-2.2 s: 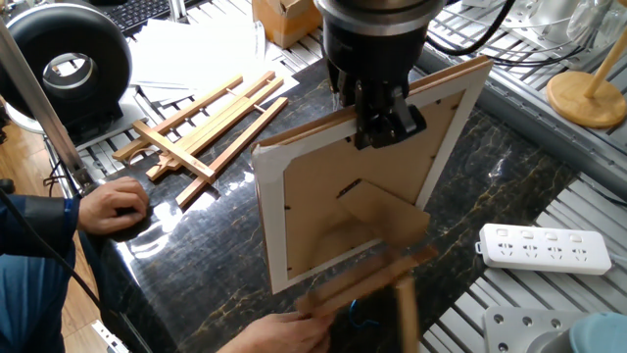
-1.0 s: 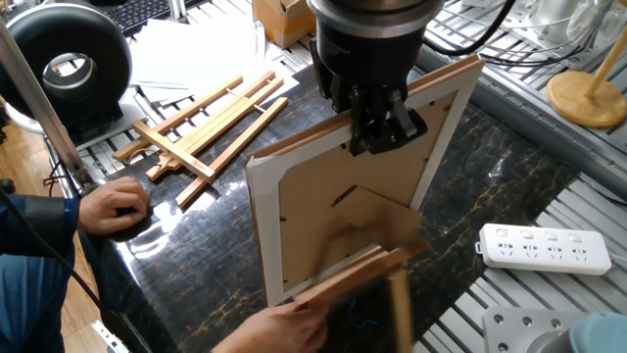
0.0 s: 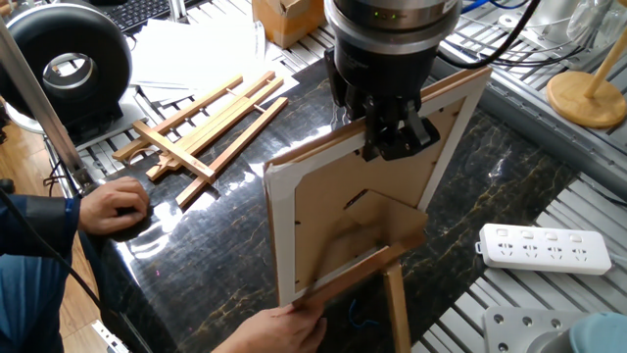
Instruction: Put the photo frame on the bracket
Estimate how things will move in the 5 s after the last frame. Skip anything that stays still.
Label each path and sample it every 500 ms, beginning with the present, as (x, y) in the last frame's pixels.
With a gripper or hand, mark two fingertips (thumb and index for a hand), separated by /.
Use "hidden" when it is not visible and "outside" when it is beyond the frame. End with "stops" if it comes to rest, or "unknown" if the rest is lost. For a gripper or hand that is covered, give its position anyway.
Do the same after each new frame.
wooden photo frame: (363, 194) (362, 195) (358, 196) (356, 197) (355, 198) (355, 199) (356, 200) (357, 202) (359, 205) (361, 209) (365, 215)
human hand on the right: (294, 307)/(322, 307) (297, 305)/(327, 303) (293, 309)/(324, 305) (290, 322)/(321, 313) (273, 338)/(291, 328) (262, 345)/(271, 335) stops
gripper: (363, 149)/(363, 148) (364, 150)/(363, 149) (359, 152)/(358, 151) (357, 153)/(357, 152) (357, 153)/(357, 152) (359, 155)/(357, 153) (364, 162)/(356, 152) (365, 167)/(355, 152) (368, 170)/(354, 151) (374, 176)/(355, 152) (383, 188)/(361, 160)

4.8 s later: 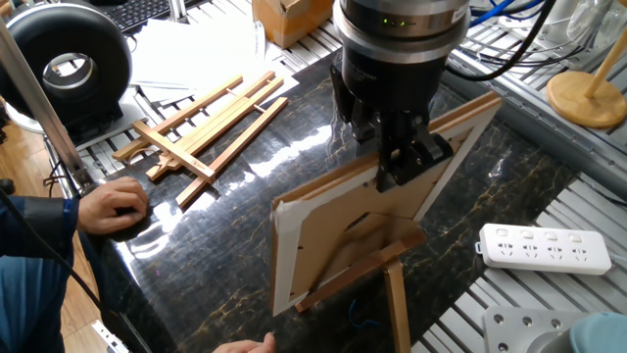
wooden photo frame: (363, 213) (368, 218) (373, 223) (377, 227) (382, 230) (386, 233) stops
gripper: (380, 183)/(358, 156) (389, 194)/(365, 166) (396, 203)/(370, 174) (402, 212)/(374, 182) (409, 223)/(381, 193) (414, 233)/(385, 202) (417, 244)/(388, 214) (417, 247)/(388, 216) (425, 233)/(394, 203) (434, 217)/(401, 188) (434, 171)/(415, 154)

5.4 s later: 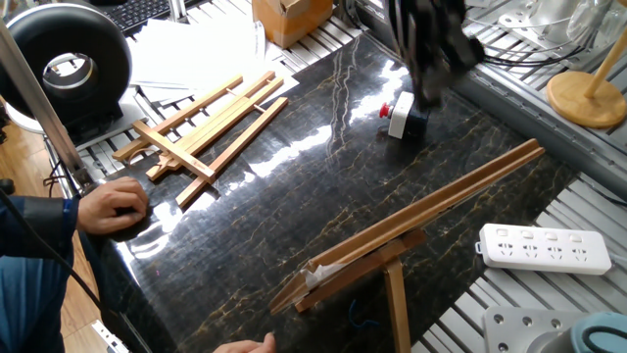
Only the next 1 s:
gripper: (420, 108)/(419, 108) (402, 29)/(402, 28) (405, 11)/(405, 10)

